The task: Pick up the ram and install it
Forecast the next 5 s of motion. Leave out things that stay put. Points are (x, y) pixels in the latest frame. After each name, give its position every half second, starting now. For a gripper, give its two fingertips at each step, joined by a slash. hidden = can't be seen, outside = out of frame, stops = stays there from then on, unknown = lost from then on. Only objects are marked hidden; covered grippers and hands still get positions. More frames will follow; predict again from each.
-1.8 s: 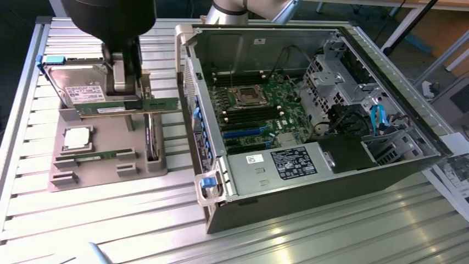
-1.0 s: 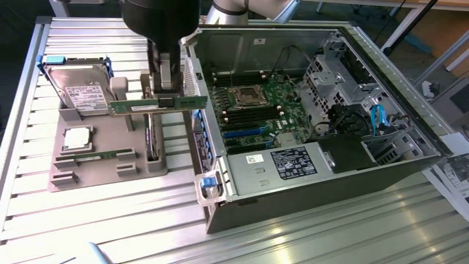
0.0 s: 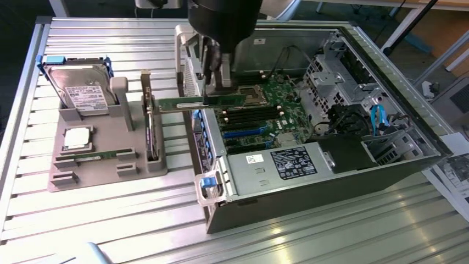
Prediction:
green RAM stick: (202, 103) (222, 102) (240, 101) (259, 99) (278, 97) (294, 94) (302, 87) (311, 81) (309, 77) (307, 73) (304, 72)
gripper: (174, 114)/(174, 115) (192, 115)/(191, 116) (212, 116)/(212, 118) (235, 118)/(235, 119) (254, 119)/(254, 120) (277, 120)/(277, 121) (288, 116)/(289, 118) (294, 110)/(295, 111) (298, 103)/(298, 104) stops

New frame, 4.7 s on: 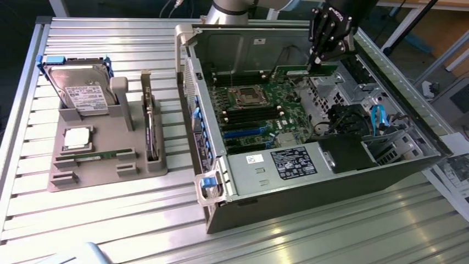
green RAM stick: (306, 71) (302, 73) (299, 75) (295, 77) (291, 80) (285, 85) (278, 90) (271, 94) (268, 98) (266, 102) (263, 106)
gripper: (299, 100)/(299, 101) (299, 100)/(299, 101) (298, 101)/(298, 102) (287, 106)/(287, 107) (283, 110)/(284, 111) (281, 115)/(281, 116) (271, 120)/(271, 121) (265, 124)/(265, 125) (262, 129)/(262, 130) (261, 133)/(261, 134) (260, 136)/(260, 137)

